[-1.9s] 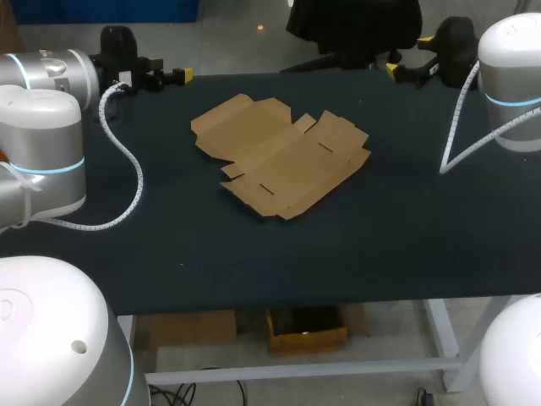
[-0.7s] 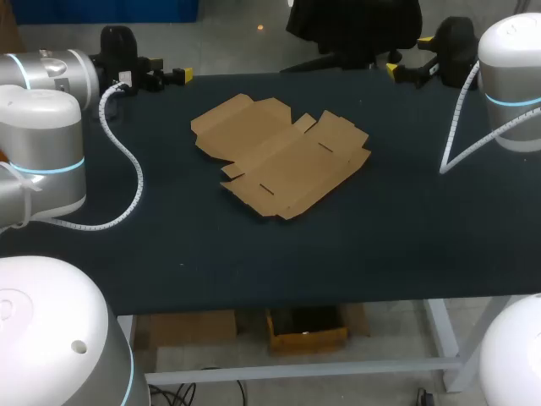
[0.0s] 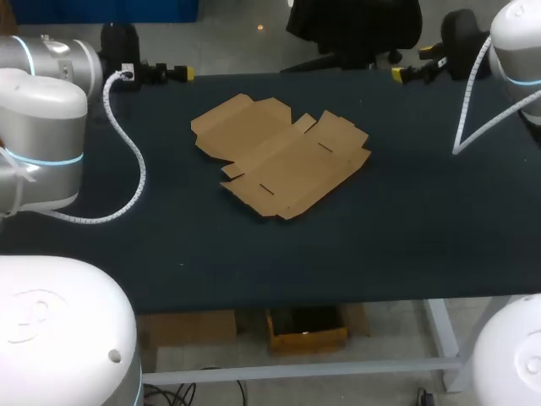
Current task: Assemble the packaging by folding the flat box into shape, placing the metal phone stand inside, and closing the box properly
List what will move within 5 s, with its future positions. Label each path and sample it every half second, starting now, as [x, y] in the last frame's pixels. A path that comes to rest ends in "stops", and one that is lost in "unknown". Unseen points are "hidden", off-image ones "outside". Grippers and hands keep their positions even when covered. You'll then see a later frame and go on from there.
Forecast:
robot's left gripper: [171, 71] [171, 80] [170, 98] [168, 97] [167, 109] [177, 144] [195, 163] [202, 165] [215, 180] [227, 192] [235, 197]
robot's right gripper: [413, 62] [417, 73] [424, 88] [427, 88] [427, 99] [430, 116] [433, 128] [434, 130] [430, 137] [432, 139] [435, 141]

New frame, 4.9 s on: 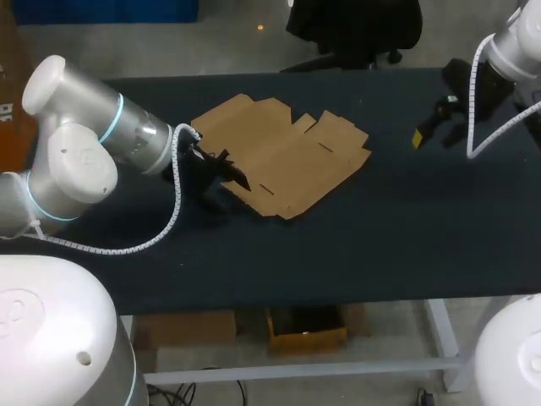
brown cardboard box: [281, 156] [281, 156] [281, 156] [281, 165] [282, 173] [285, 178] stops
robot's left gripper: [235, 196] [237, 197] [240, 195] [229, 195] [217, 193] [217, 192] [203, 191] [191, 184] [193, 191] [207, 199] [211, 203]
robot's right gripper: [435, 141] [434, 143] [437, 147] [438, 151] [434, 151] stops

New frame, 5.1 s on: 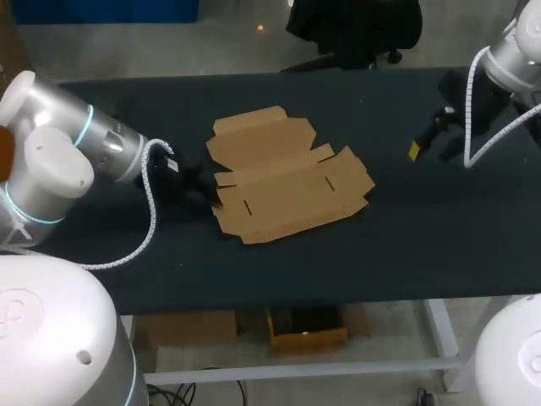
brown cardboard box: [284, 178] [283, 183] [286, 189] [288, 194] stops
robot's left gripper: [213, 204] [214, 199] [212, 200] [212, 208] [211, 207] [194, 190] [177, 171] [169, 153] [174, 154] [179, 149] [188, 156]
robot's right gripper: [432, 154] [432, 156] [430, 157] [428, 156] [428, 156] [430, 151] [417, 147] [411, 133] [404, 131] [402, 129] [390, 141]

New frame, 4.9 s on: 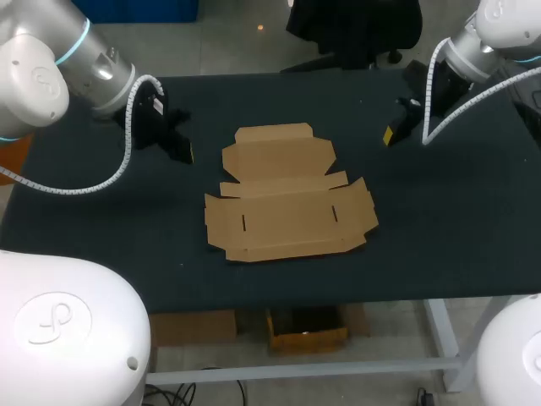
robot's left gripper: [187, 154] [193, 165] [192, 165] [191, 167] [197, 173] [203, 178] [206, 182] [210, 187] [214, 187] [217, 187] [221, 185]
robot's right gripper: [392, 138] [380, 152] [376, 160] [374, 164] [371, 169] [365, 171] [359, 173] [357, 174] [354, 177] [350, 176] [349, 177]

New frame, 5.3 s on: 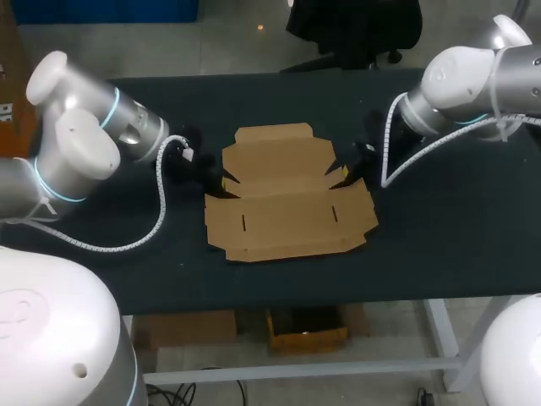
robot's left gripper: [222, 185] [224, 187] [228, 184] [233, 182] [237, 181] [240, 182] [244, 184] [246, 184] [245, 185] [245, 183] [234, 174]
robot's right gripper: [348, 178] [346, 177] [339, 176] [335, 177] [331, 177] [329, 178] [327, 179] [323, 182] [322, 184] [320, 182] [338, 175]

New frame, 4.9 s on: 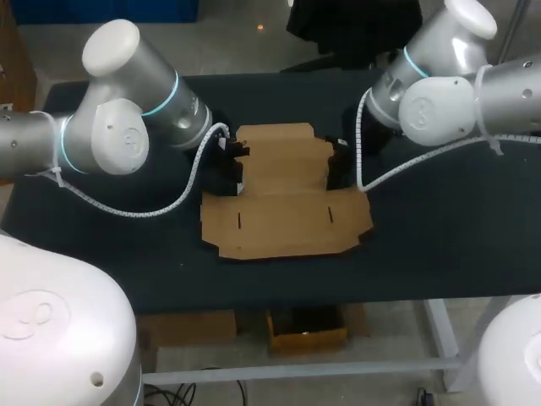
robot's left gripper: [238, 175] [222, 169] [204, 165] [194, 168] [186, 184] [173, 213] [174, 227] [174, 228] [180, 237] [187, 243] [194, 248]
robot's right gripper: [334, 175] [351, 173] [381, 169] [402, 172] [409, 186] [420, 214] [421, 231] [418, 231] [401, 237] [385, 242] [375, 245]

